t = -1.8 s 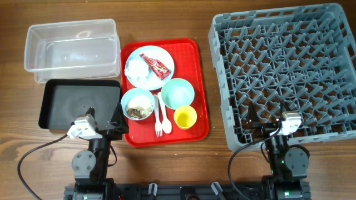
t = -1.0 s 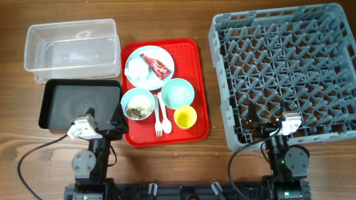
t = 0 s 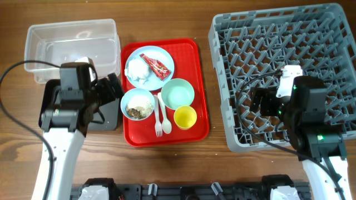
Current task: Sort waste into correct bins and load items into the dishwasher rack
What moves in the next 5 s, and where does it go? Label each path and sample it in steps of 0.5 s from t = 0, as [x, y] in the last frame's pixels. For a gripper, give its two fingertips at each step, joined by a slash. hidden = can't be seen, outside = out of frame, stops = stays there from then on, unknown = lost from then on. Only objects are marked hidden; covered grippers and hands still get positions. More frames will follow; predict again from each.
crumpled white napkin: [137, 69] hidden hidden hidden [87, 61] stops
red wrapper: [156, 66] [155, 66] [155, 67] [155, 67] [155, 65] [127, 60] [85, 58] stops
light blue bowl: [137, 104] [137, 104] [137, 104] [137, 104] [137, 104] [137, 104] [137, 104] [137, 104] [131, 102] [109, 96] [99, 90]
rice and food scraps: [139, 107] [139, 107] [139, 107] [139, 107] [139, 107] [139, 107] [139, 107] [139, 108] [139, 108] [96, 102] [97, 106]
robot's left gripper: [92, 93]/[119, 82] [132, 68]/[154, 65] [112, 40]/[112, 40] [130, 56]/[150, 51] [154, 68]/[158, 66] [100, 41]/[100, 41] [95, 71]/[115, 61] [149, 106]/[162, 106] [154, 106]/[154, 106] [118, 87]/[118, 87] [88, 77]/[88, 77]

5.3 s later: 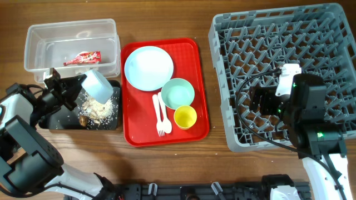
light blue bowl: [97, 86] [127, 70] [149, 71] [106, 81] [128, 71] [144, 67] [150, 72] stops
yellow cup: [185, 117] [185, 117] [185, 117] [185, 117] [185, 117] [185, 117] [185, 117] [196, 99] [206, 80] [210, 78] [218, 82]
robot's left gripper: [86, 76]/[86, 76] [138, 66]/[138, 66] [163, 66]/[163, 66] [104, 72]/[104, 72] [96, 70]/[96, 70] [165, 64]/[166, 64] [162, 93]/[176, 94] [178, 111]/[178, 111] [200, 77]/[200, 77] [203, 79]/[203, 79] [186, 79]/[195, 75]
robot's right gripper: [251, 89]/[281, 88] [251, 89]/[281, 89] [251, 89]/[281, 88] [251, 89]/[281, 89] [251, 89]/[281, 89] [251, 89]/[281, 89] [251, 89]/[281, 89] [251, 84]/[281, 84] [209, 83]/[215, 72] [210, 85]/[211, 74] [211, 81]/[219, 77]

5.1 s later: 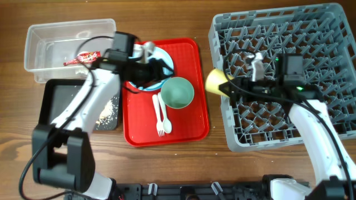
light blue bowl: [150, 72] [150, 72] [150, 72] [150, 72] [150, 72] [150, 72] [150, 72] [150, 72] [150, 73] [151, 74] [301, 8]
yellow cup: [220, 83] [275, 101] stops
mint green bowl: [177, 93] [177, 93] [177, 93] [177, 93] [180, 92] [225, 44] [256, 19] [244, 37] [230, 49] stops
robot's left gripper: [167, 78]/[178, 73] [125, 83]/[143, 76] [125, 83]/[143, 76] [98, 99]/[120, 87] [98, 99]/[120, 87] [98, 97]/[120, 84] [98, 96]/[120, 83] [98, 96]/[120, 83] [82, 104]/[103, 88] stops
robot's right gripper: [219, 87]/[230, 86] [276, 102]/[295, 109] [266, 99]/[294, 109] [191, 79]/[211, 74] [192, 91]/[195, 91] [247, 15]/[247, 15] [260, 26]/[260, 26] [236, 53]/[244, 51] [160, 64]/[178, 60] [176, 65]/[176, 65] [312, 13]/[312, 13]

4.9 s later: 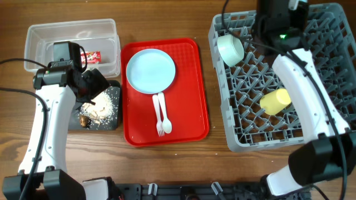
light blue bowl: hidden [294, 16] [284, 27] [272, 36] [260, 45] [258, 47] stops
white plastic spoon: [165, 113] [165, 113] [165, 113] [165, 113] [165, 113] [167, 113] [176, 114] [221, 100] hidden hidden hidden
white plastic fork: [159, 116] [159, 116] [159, 116] [159, 116] [159, 116] [159, 116] [159, 116] [159, 116] [159, 116] [160, 116] [218, 92]
robot's right gripper: [303, 3]/[304, 4] [290, 30]/[290, 30] [292, 27]/[292, 27] [270, 34]/[281, 31] [203, 61]/[224, 56] [164, 113]/[177, 112] [175, 116]/[176, 116] [234, 89]/[235, 89] [197, 73]/[209, 71] [159, 118]/[161, 118] [217, 89]/[218, 89]

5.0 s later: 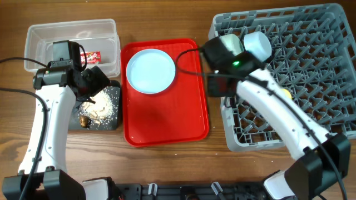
white plastic fork: [222, 91] [234, 92] stops
light blue plate: [151, 71] [151, 71] [181, 64] [212, 57] [235, 58] [248, 68] [258, 77] stops
robot's left gripper: [80, 101]/[104, 83] [81, 102]/[104, 84] [81, 102]/[104, 84] [81, 102]/[104, 84] [81, 102]/[104, 84] [81, 102]/[104, 84] [103, 104]/[131, 95] [106, 109]/[135, 107] [103, 111]/[133, 109] stops
robot's right gripper: [222, 89]/[223, 89] [213, 75]/[225, 76] [168, 75]/[180, 75] [193, 78]/[193, 78] [291, 61]/[291, 61] [266, 70]/[276, 69] [224, 78]/[250, 75] [232, 110]/[260, 104] [235, 108]/[263, 103] [247, 103]/[277, 98] [244, 105]/[274, 100]

